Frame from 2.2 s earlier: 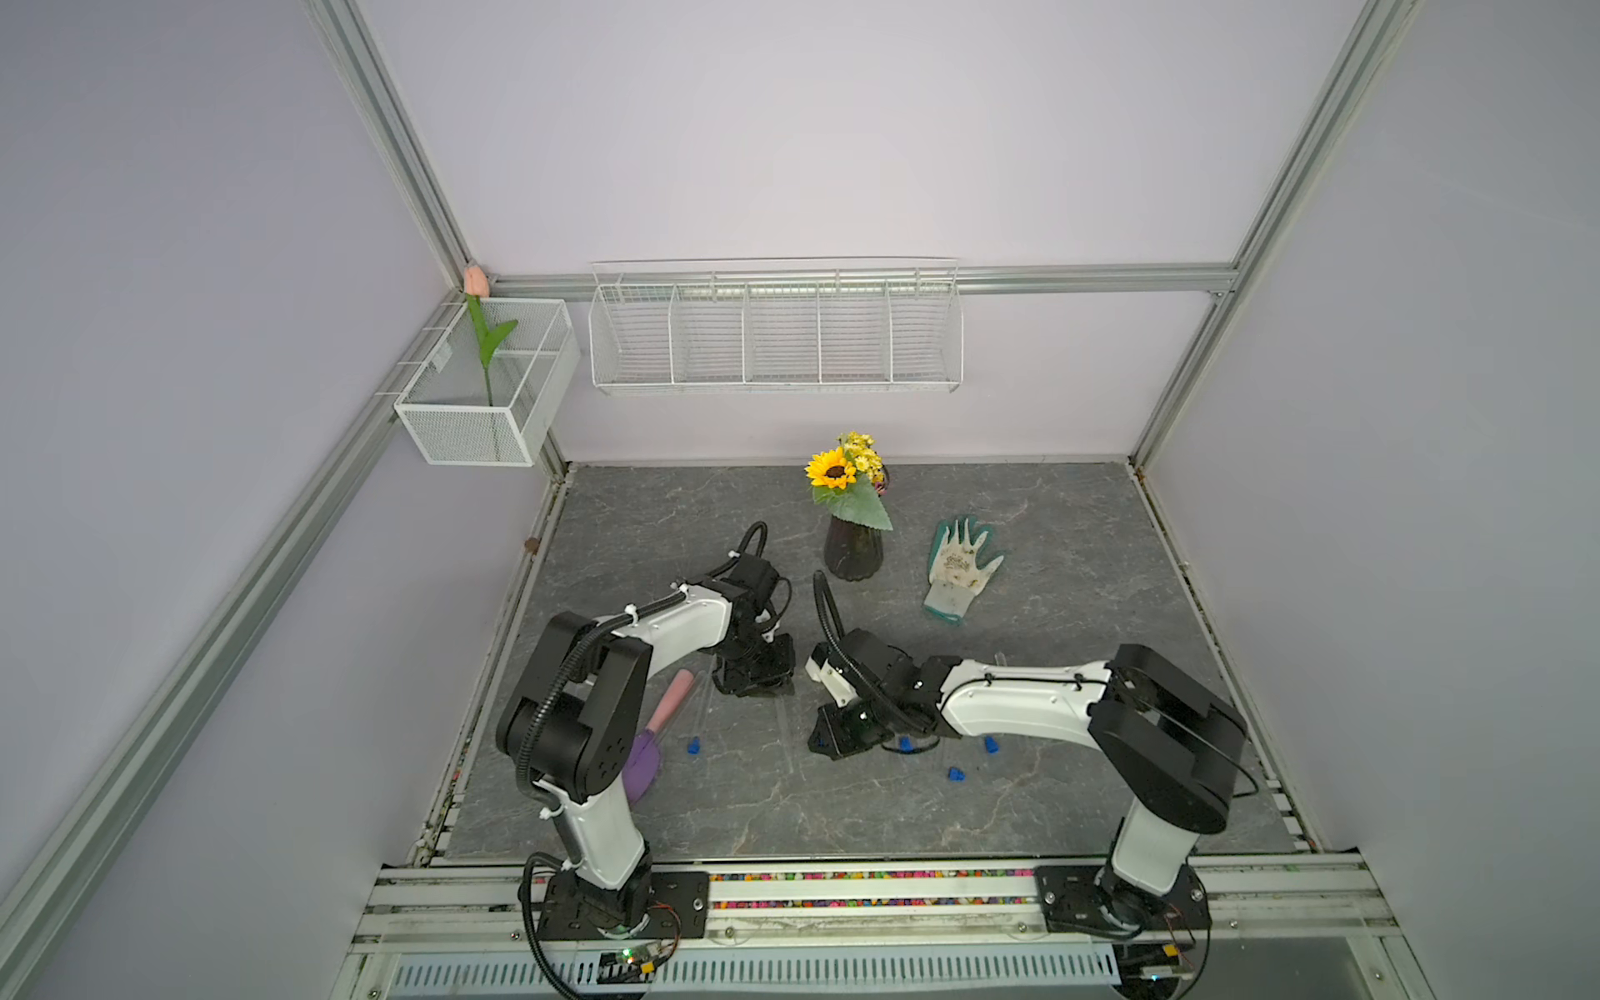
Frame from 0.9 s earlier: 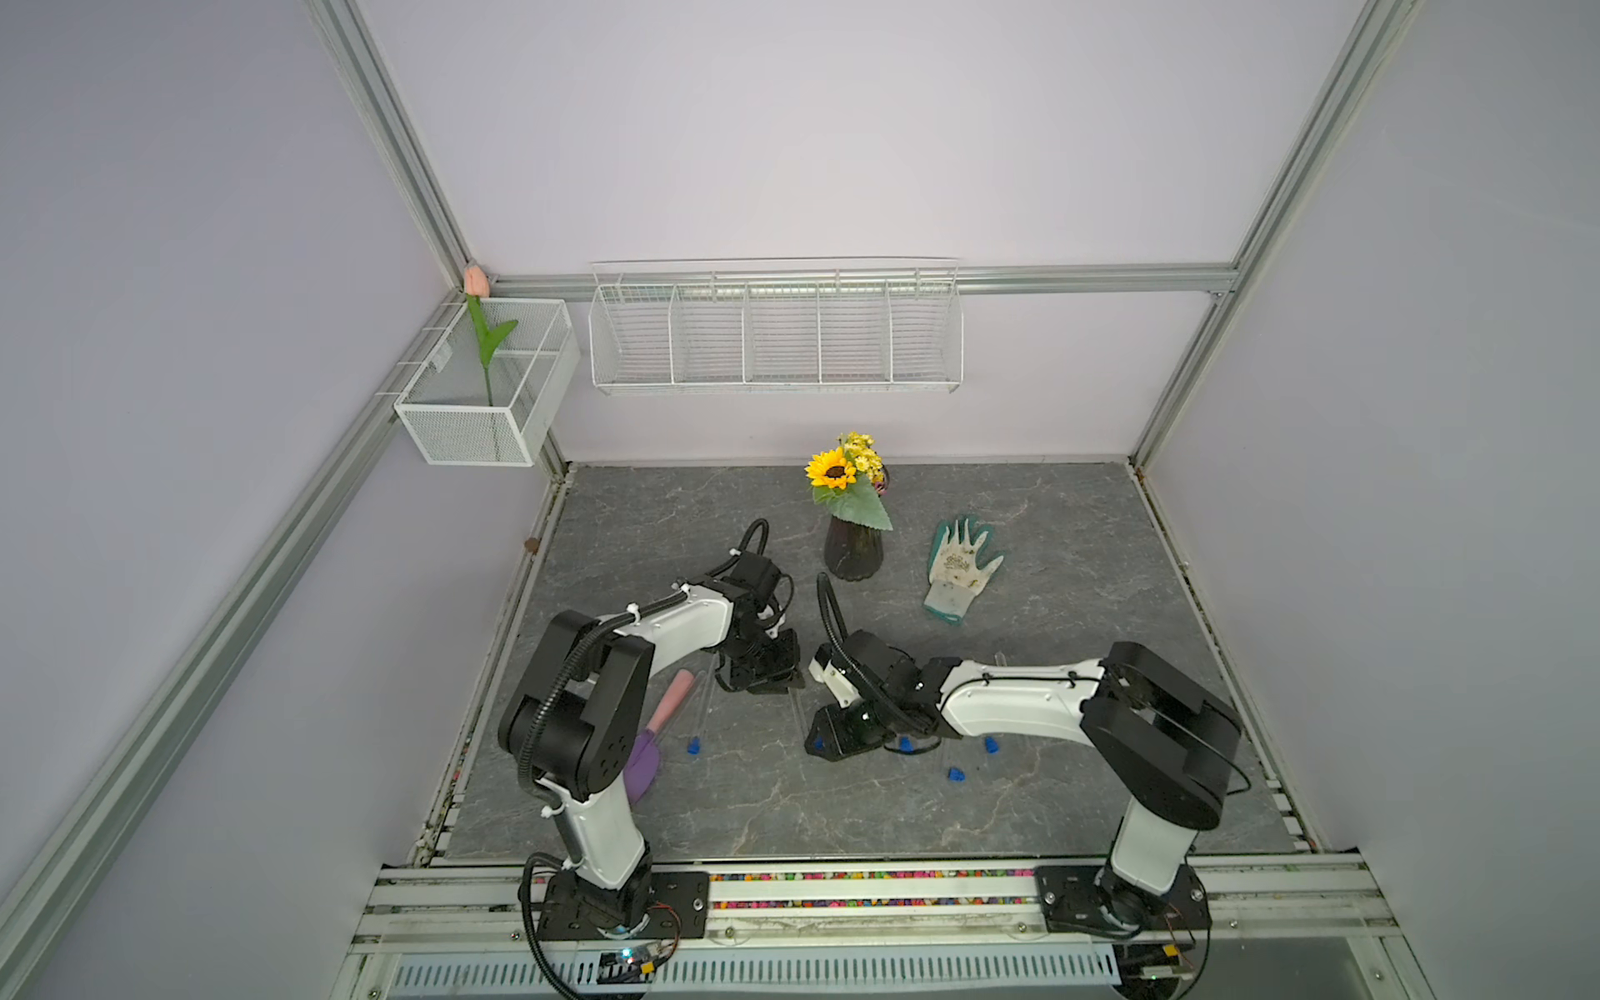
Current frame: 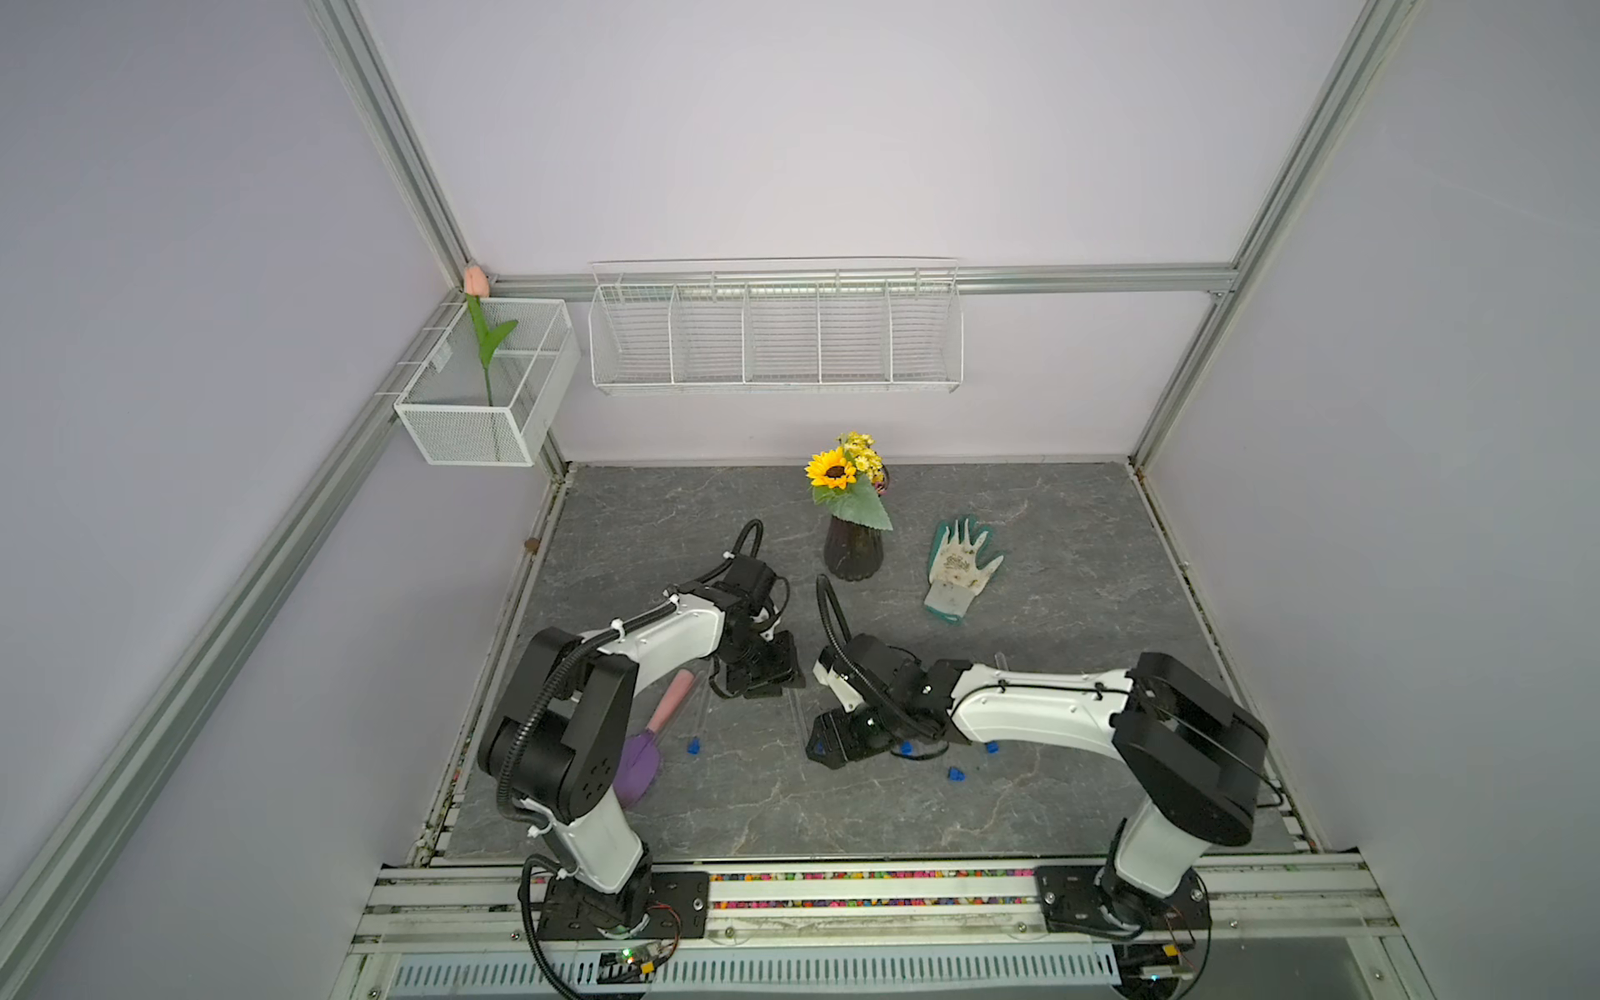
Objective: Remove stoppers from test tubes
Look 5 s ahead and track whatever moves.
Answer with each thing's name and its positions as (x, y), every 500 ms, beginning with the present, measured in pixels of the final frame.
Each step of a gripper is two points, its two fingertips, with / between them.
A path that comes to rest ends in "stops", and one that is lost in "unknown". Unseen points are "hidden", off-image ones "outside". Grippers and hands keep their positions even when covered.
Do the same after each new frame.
left gripper: (805, 682)/(783, 690) (805, 675)/(783, 682) (809, 668)/(786, 675) (802, 660)/(782, 669) (784, 656)/(767, 669) (751, 677)/(728, 689) (737, 697)/(697, 702) (725, 705)/(677, 707) (717, 710)/(681, 711) (709, 714)/(684, 714) (719, 711)/(700, 712)
right gripper: (808, 750)/(828, 762) (810, 745)/(832, 762) (826, 741)/(850, 765) (845, 740)/(868, 767) (868, 740)/(888, 771) (894, 741)/(914, 775) (914, 744)/(935, 779) stops

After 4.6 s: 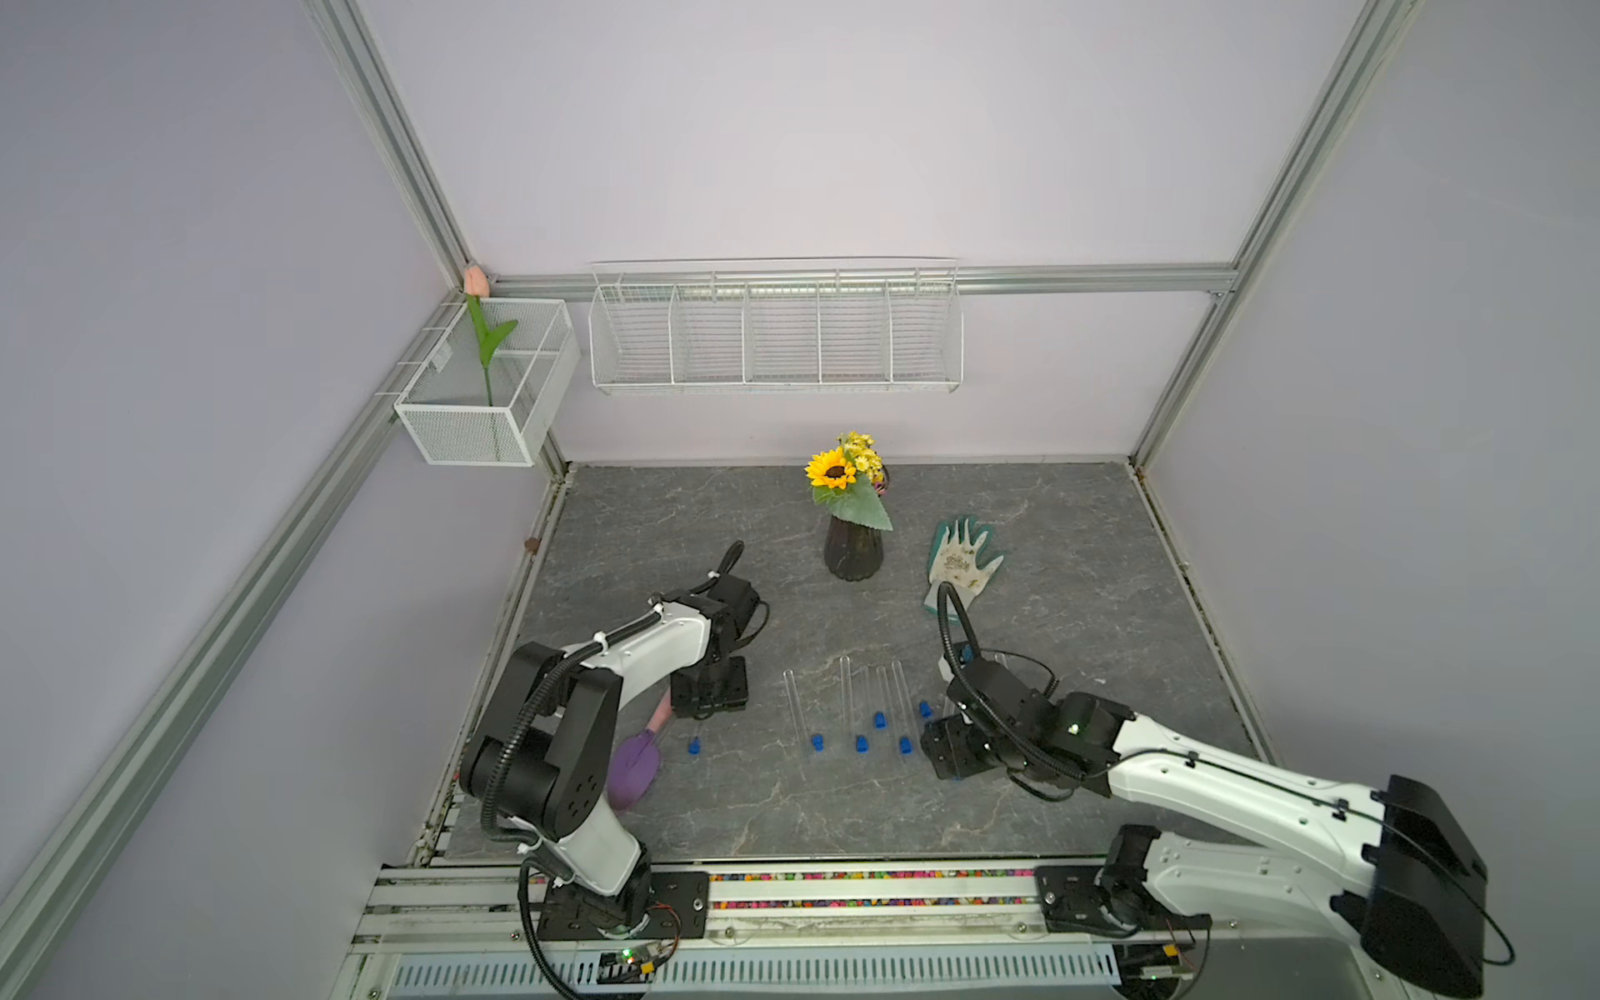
clear test tube: (695, 707) (712, 707) (730, 706) (744, 672) (752, 590) (745, 592) stops
blue stopper: (692, 745) (712, 744) (731, 743) (754, 715) (783, 647) (790, 637) stops
left gripper: (708, 715)/(685, 715) (722, 710)/(703, 711) (736, 705)/(722, 707) (750, 672)/(738, 677) (763, 597)/(752, 607) stops
right gripper: (920, 743)/(943, 777) (918, 742)/(941, 777) (916, 741)/(939, 776) (902, 717)/(928, 754) (870, 660)/(905, 702) (863, 675)/(912, 722) (841, 651)/(868, 688) (819, 627)/(823, 654) (798, 620)/(796, 638) (787, 623)/(787, 636) (784, 623)/(785, 634)

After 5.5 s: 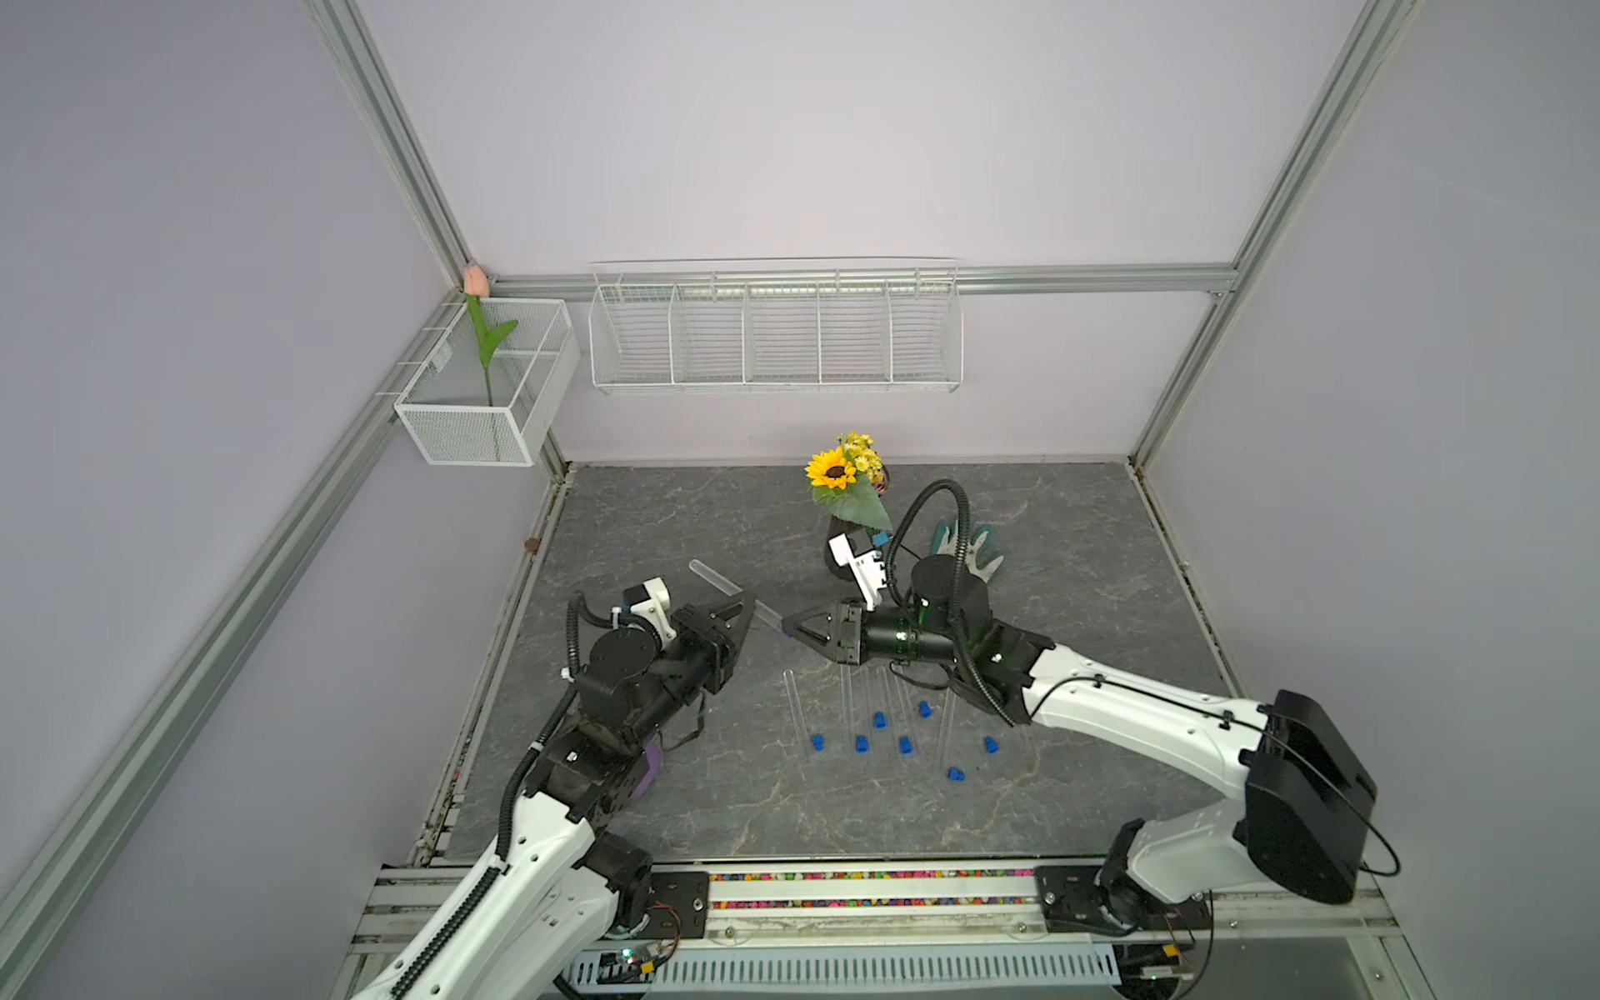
clear test tube: (737, 592) (737, 595) (739, 610) (743, 630) (750, 643) (758, 651) (770, 663) (773, 661) (770, 650) stops
blue stopper: (790, 627) (790, 630) (793, 645) hidden hidden hidden hidden hidden hidden hidden (972, 867)
left gripper: (752, 595)/(745, 605) (752, 595)/(745, 608) (755, 611)/(748, 624) (757, 631)/(750, 642) (739, 635)/(732, 652) (709, 631)/(703, 659) (687, 633)/(686, 663) (711, 627)/(704, 659) (763, 615)/(745, 650) (765, 620)/(752, 640) (750, 619)/(742, 642)
right gripper: (783, 623)/(785, 632) (777, 625)/(780, 638) (782, 641)/(786, 652) (791, 656)/(793, 668) (799, 666)/(798, 678) (806, 676)/(804, 688) (818, 684)/(815, 697) (820, 682)/(818, 694) (815, 673)/(815, 685) (815, 680)/(810, 693) (831, 667)/(841, 700)

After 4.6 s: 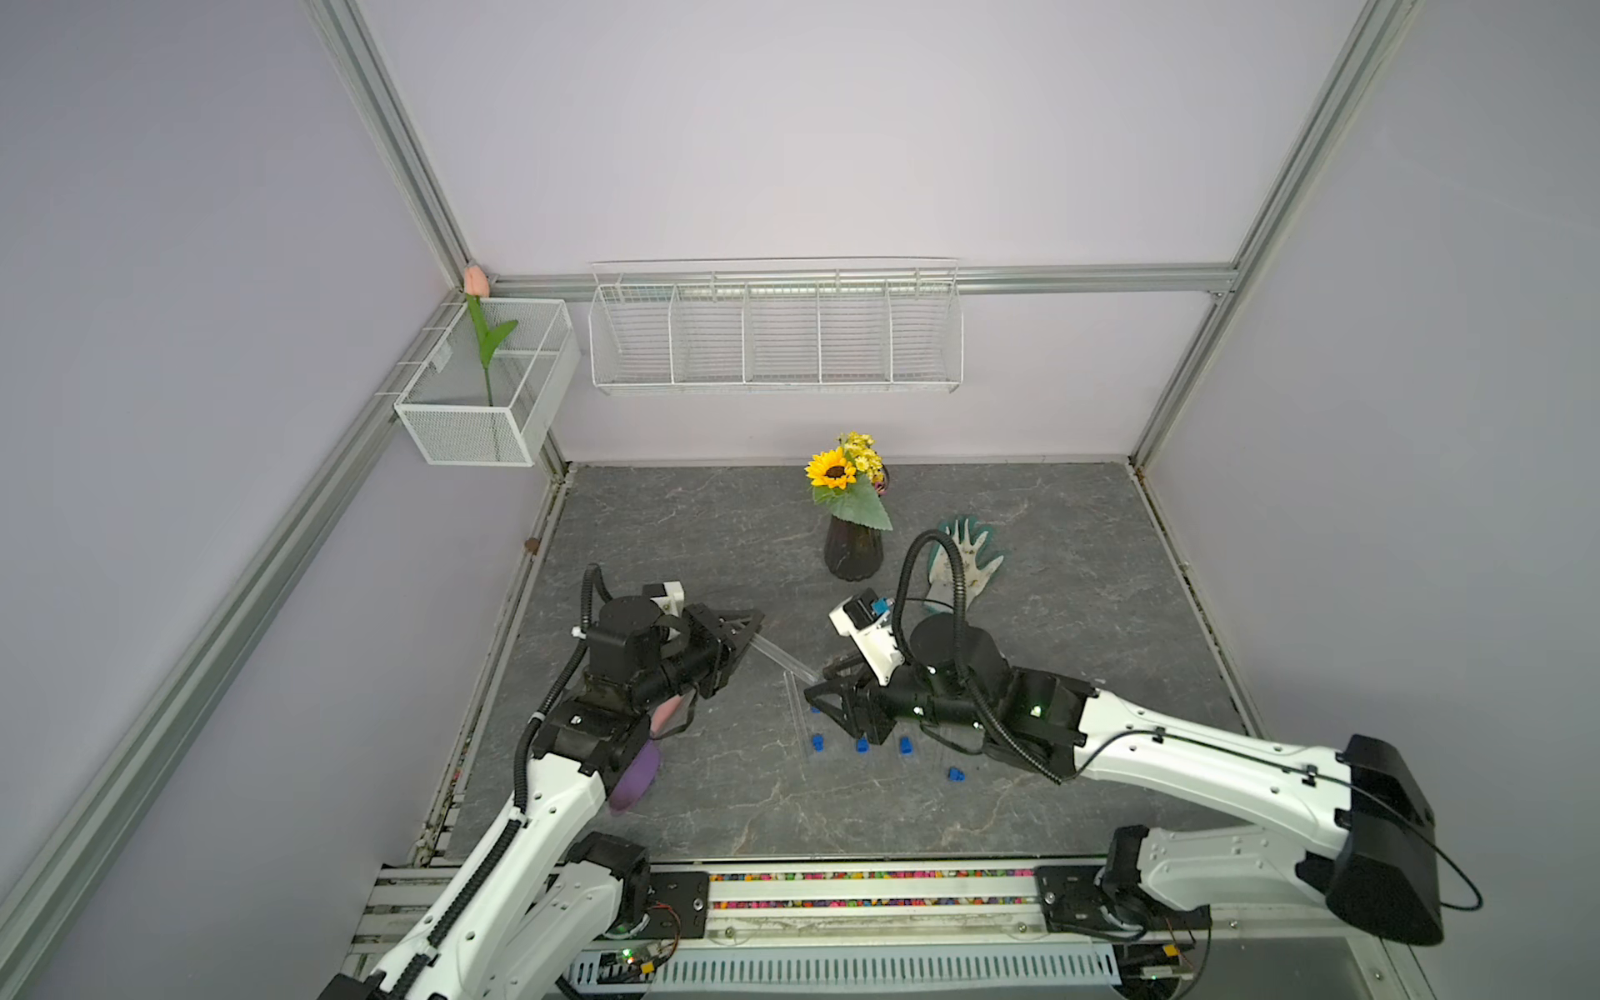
clear test tube: (772, 650) (761, 650) (757, 705) (748, 743) stops
blue stopper: hidden (972, 867) (985, 870) (985, 870) hidden hidden hidden hidden hidden hidden (770, 817)
left gripper: (760, 618)/(750, 640) (747, 620)/(739, 642) (751, 663)/(738, 677) (758, 700)/(740, 705) (770, 708)/(742, 713) (778, 712)/(741, 717) stops
right gripper: (823, 670)/(805, 695) (834, 666)/(854, 702) (926, 753)/(946, 788) (940, 791)/(956, 832) (948, 837)/(969, 859) (956, 871)/(979, 879) (963, 877)/(981, 882) (945, 867)/(959, 872) (905, 843)/(918, 852) (838, 820)/(854, 839) (774, 797)/(795, 828)

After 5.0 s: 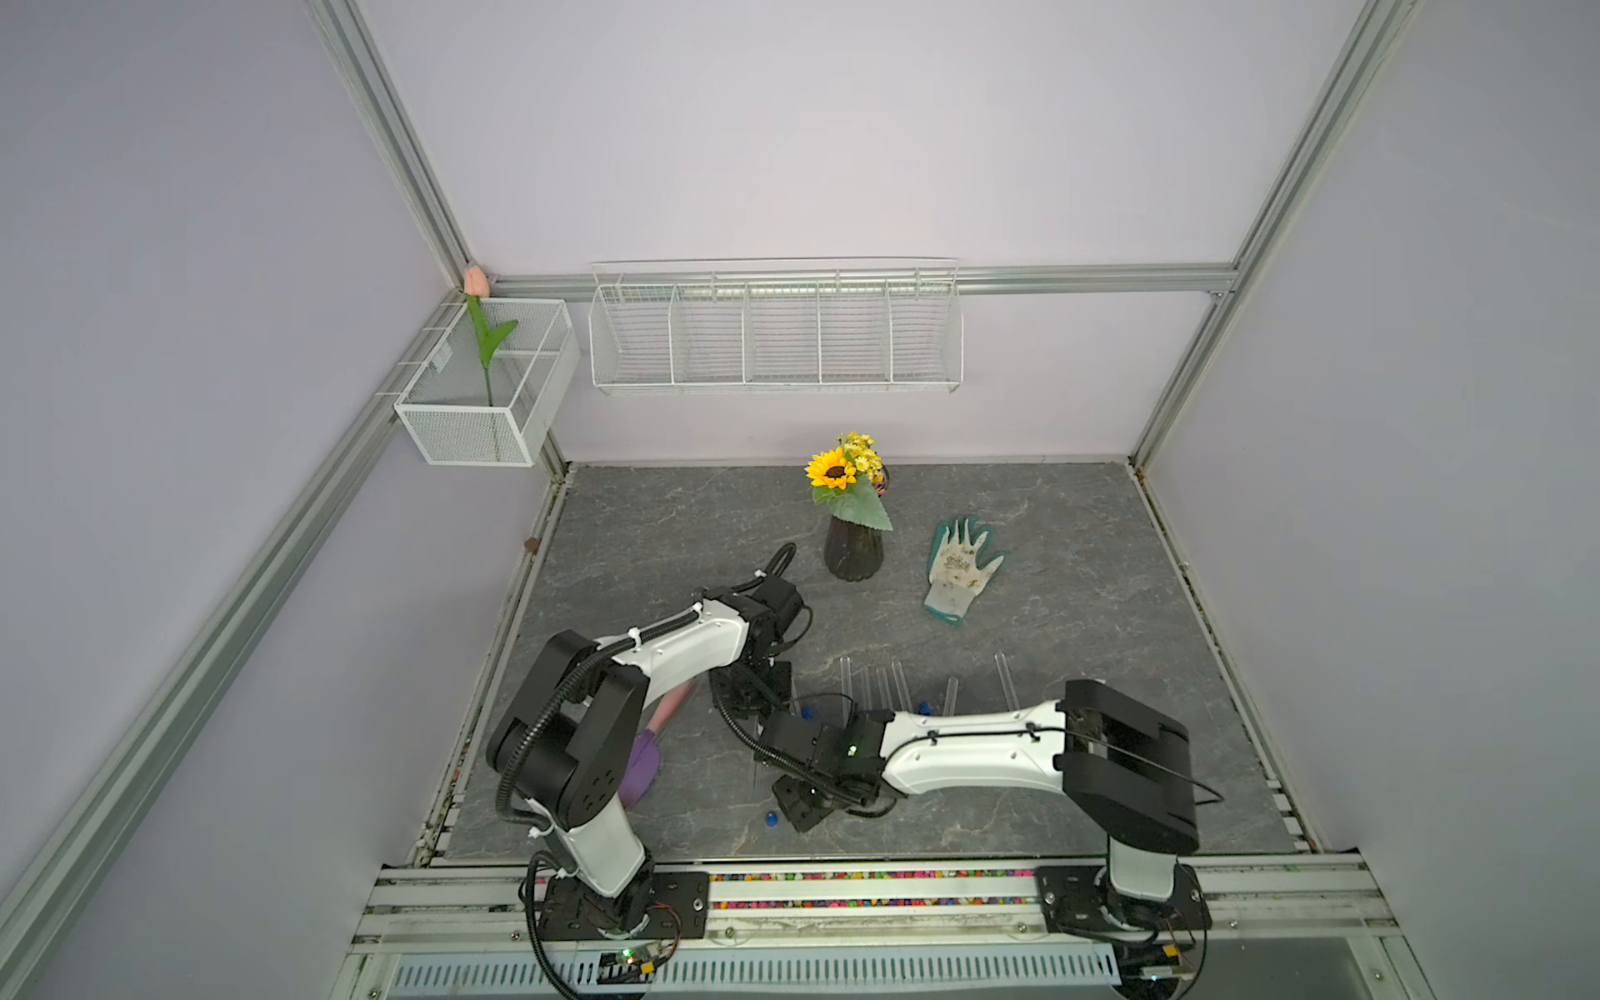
left gripper: (785, 707)/(740, 712) (781, 699)/(734, 704) (760, 677)/(706, 684) (733, 671)/(675, 678) (722, 684)/(668, 692) (718, 687)/(666, 694) (719, 682)/(667, 687) (720, 685)/(668, 689) (720, 693)/(669, 696) stops
right gripper: (775, 797)/(795, 827) (773, 795)/(804, 833) (804, 779)/(844, 819) (851, 749)/(892, 791) (864, 753)/(905, 794) stops

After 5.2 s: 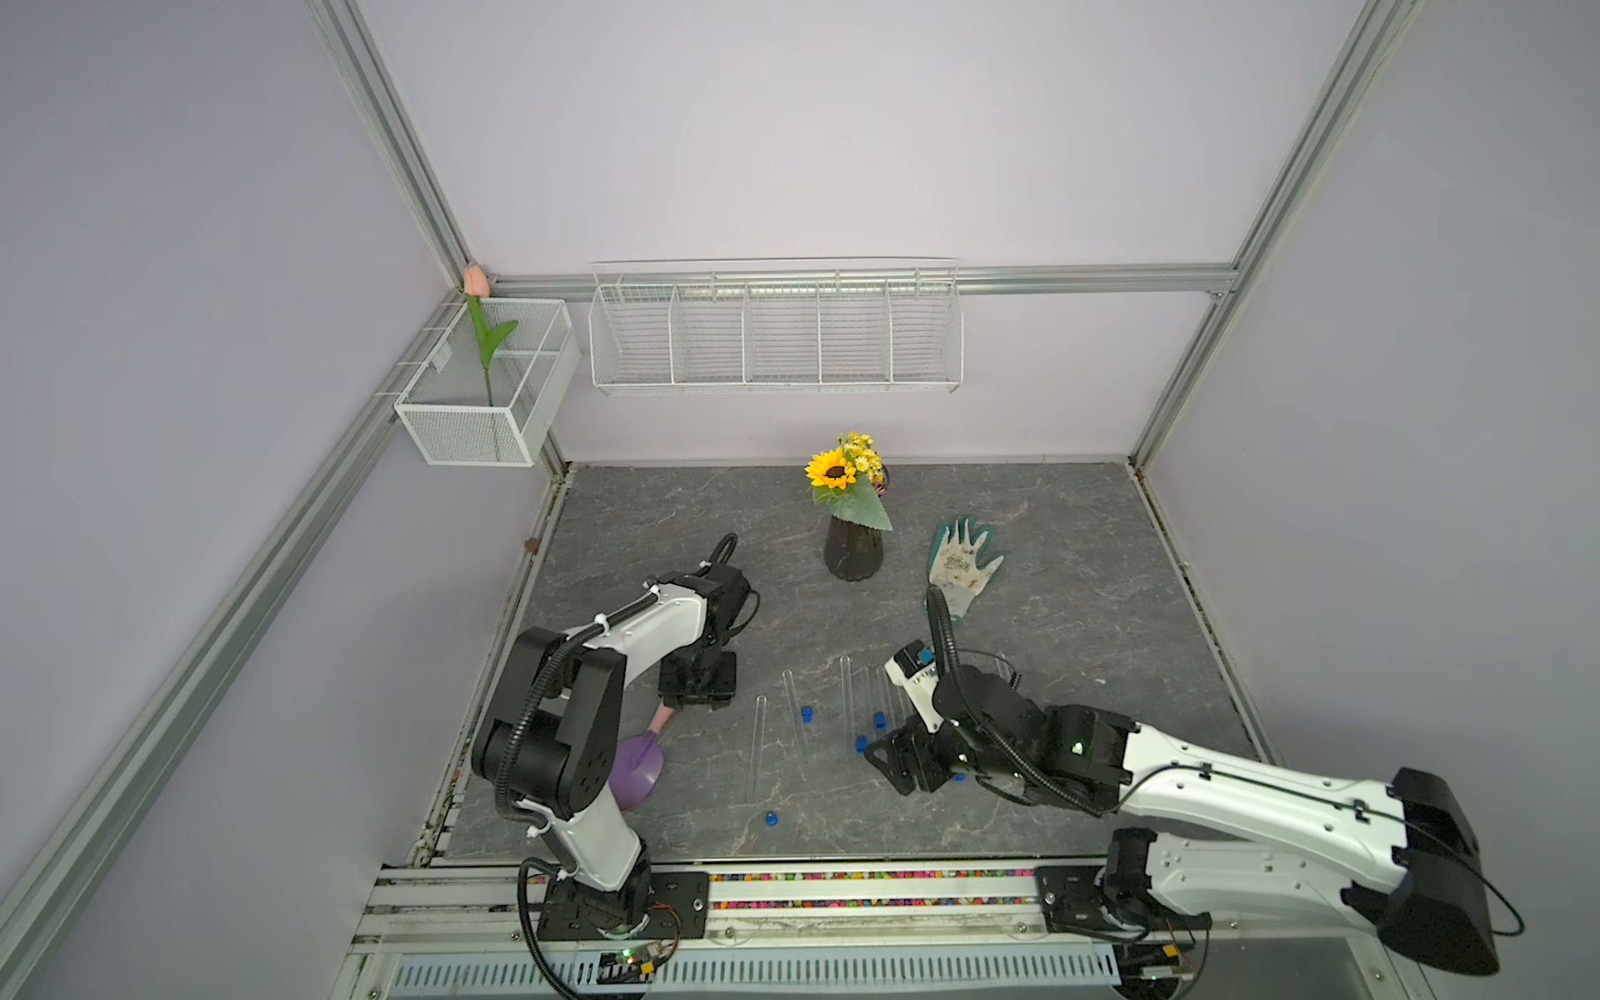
left gripper: (720, 702)/(670, 705) (700, 695)/(677, 695) (720, 700)/(703, 702) (723, 697)/(706, 699) (727, 693)/(709, 696) (730, 690)/(712, 692) (730, 697)/(712, 697) (725, 700)/(708, 700) (723, 697)/(708, 697) (717, 710)/(700, 710) (717, 722)/(697, 722)

